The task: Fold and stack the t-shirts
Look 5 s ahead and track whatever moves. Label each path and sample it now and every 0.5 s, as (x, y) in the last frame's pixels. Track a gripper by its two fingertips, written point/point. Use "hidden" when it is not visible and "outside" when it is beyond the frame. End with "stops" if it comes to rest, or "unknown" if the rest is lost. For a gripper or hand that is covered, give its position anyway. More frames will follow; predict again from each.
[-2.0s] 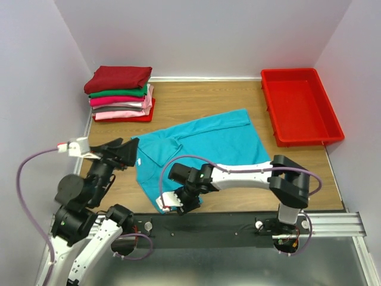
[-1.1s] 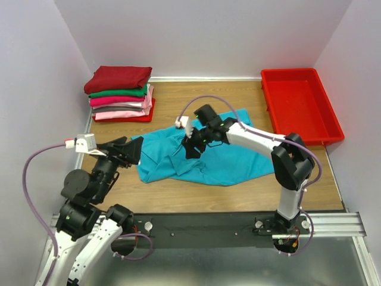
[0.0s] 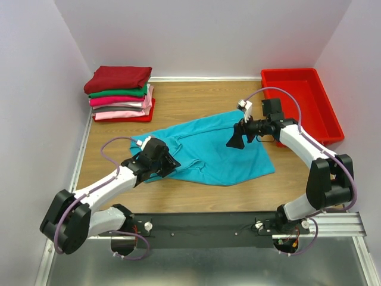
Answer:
turquoise t-shirt: (207, 151) (207, 151) (207, 151) (207, 151) (206, 152) (204, 154) (203, 155) (202, 155) (202, 155) (201, 155) (202, 151)
robot's left gripper: (174, 169)/(180, 164) (174, 169)/(180, 163) (178, 166)/(178, 166) (174, 168)/(174, 168) (172, 181)/(172, 181) (171, 192)/(171, 192) (168, 198)/(168, 198) (167, 200)/(167, 200) (169, 199)/(169, 199) (172, 188)/(172, 188) (166, 169)/(166, 169)
robot's right gripper: (226, 145)/(234, 134) (227, 144)/(235, 134) (228, 144)/(235, 134) (236, 146)/(244, 134) (261, 165)/(272, 154) (269, 174)/(277, 167) (268, 174)/(274, 169) (271, 172)/(272, 171) (271, 169)/(271, 169) (271, 163)/(271, 163) (268, 155)/(268, 155)

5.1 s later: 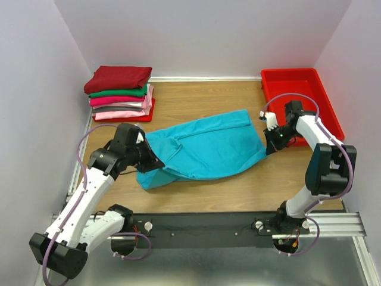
turquoise t-shirt: (202, 150) (202, 147) (200, 147) (199, 147) (199, 146) (198, 145) stops
robot's left gripper: (164, 165)/(164, 165) (165, 146)/(165, 146) (159, 143)/(159, 143) (158, 141)/(158, 141) (158, 136)/(158, 136) (157, 132)/(157, 132) (156, 131)/(156, 131) (157, 128)/(157, 128) (158, 128)/(158, 128) (160, 126)/(160, 126) (149, 120)/(162, 115)
robot's right gripper: (267, 153)/(267, 153) (260, 143)/(260, 143) (259, 139)/(259, 139) (259, 139)/(259, 139) (258, 137)/(258, 137) (258, 133)/(258, 133) (257, 132)/(257, 132) (257, 131)/(257, 131) (255, 131)/(257, 130) (253, 127)/(259, 125) (251, 136)/(257, 133)

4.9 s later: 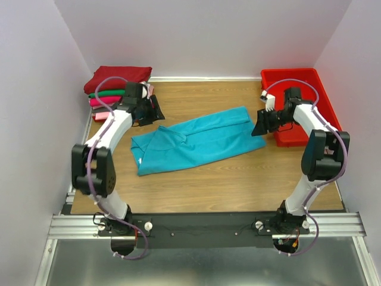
turquoise t-shirt: (198, 142) (198, 142) (198, 142) (198, 142) (197, 142) (196, 143) (195, 144) (194, 144) (194, 144) (194, 144) (203, 158)
robot's left gripper: (152, 122)/(164, 117) (140, 160)/(154, 150) (134, 168)/(145, 158) (139, 167)/(145, 162) (146, 174)/(146, 174) (143, 174)/(143, 174) (140, 177)/(141, 177) (133, 177)/(148, 170) (129, 130)/(147, 126) (128, 133)/(147, 131) (130, 135)/(148, 133)
robot's right gripper: (252, 134)/(257, 132) (235, 160)/(236, 148) (235, 161)/(235, 149) (235, 161)/(235, 150) (235, 160)/(236, 149) (238, 156)/(240, 145) (243, 147)/(250, 138) (238, 146)/(242, 136) (220, 172)/(218, 159) (219, 160)/(219, 156) (227, 185)/(226, 179)

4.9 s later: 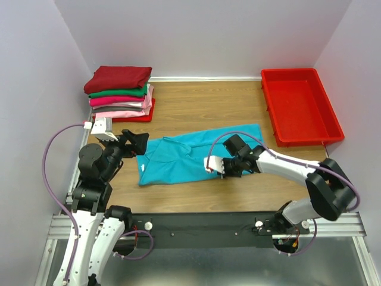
turquoise t-shirt: (202, 156) (207, 164) (207, 164) (207, 164) (219, 158) (232, 148) (236, 145) (236, 145) (234, 144) (227, 139) (224, 138)
robot's left gripper: (129, 135)/(148, 133) (131, 134)/(150, 134) (132, 133)/(151, 136) (133, 133)/(152, 136) (133, 133)/(152, 136) (143, 132)/(158, 133) (170, 133)/(183, 126) (177, 118)/(187, 111) (176, 117)/(180, 114) (174, 107)/(174, 107) (170, 99)/(179, 96)
robot's right gripper: (226, 175)/(226, 174) (195, 154)/(196, 139) (172, 146)/(177, 136) (171, 143)/(174, 139) (190, 129)/(190, 129) (217, 99)/(228, 99) (223, 113)/(232, 100) (226, 139)/(234, 127) (231, 136)/(239, 123) (233, 138)/(241, 125) (227, 179)/(227, 159)

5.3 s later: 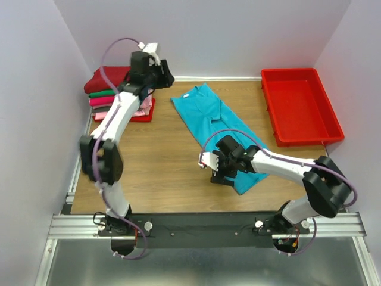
turquoise t-shirt: (223, 138) (223, 138) (222, 139) (221, 139) (221, 139) (221, 139) (220, 139) (212, 142) (208, 144) stops
robot's left gripper: (161, 80)/(173, 78) (139, 96)/(159, 98) (141, 117)/(160, 130) (204, 166)/(213, 174) (219, 191)/(230, 185) (223, 183)/(228, 180) (221, 180)/(221, 180) (196, 180)/(196, 180) (182, 170)/(195, 170) (201, 156)/(207, 176) (203, 195)/(198, 213)
robot's right gripper: (222, 183)/(223, 165) (219, 175)/(219, 173) (176, 175)/(178, 163) (247, 142)/(260, 132) (254, 144)/(268, 136) (253, 145)/(266, 136) (253, 146)/(265, 137) (252, 146)/(264, 137) (249, 159)/(256, 146) (244, 190)/(239, 170) (243, 195)/(238, 177)

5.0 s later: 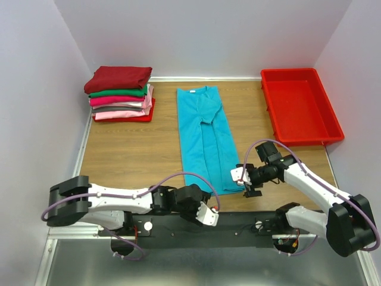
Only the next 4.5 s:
turquoise t-shirt: (208, 144) (208, 144) (208, 144) (208, 144) (207, 144) (207, 144) (206, 142) (205, 141) (205, 137) (204, 130)
robot's left gripper: (202, 195)/(198, 213) (198, 184)/(196, 198) (200, 189)/(197, 205) (200, 188)/(198, 202) (196, 193)/(196, 193) (195, 193)/(195, 193) (196, 193)/(196, 193) (198, 191)/(198, 191) (197, 189)/(197, 189) (190, 160)/(190, 160)
robot's right gripper: (243, 195)/(237, 177) (241, 193)/(236, 175) (242, 196)/(237, 178) (242, 195)/(237, 178) (241, 192)/(238, 180) (240, 197)/(235, 184) (234, 189)/(233, 186) (233, 182)/(233, 182) (230, 173)/(230, 173) (230, 157)/(230, 157)

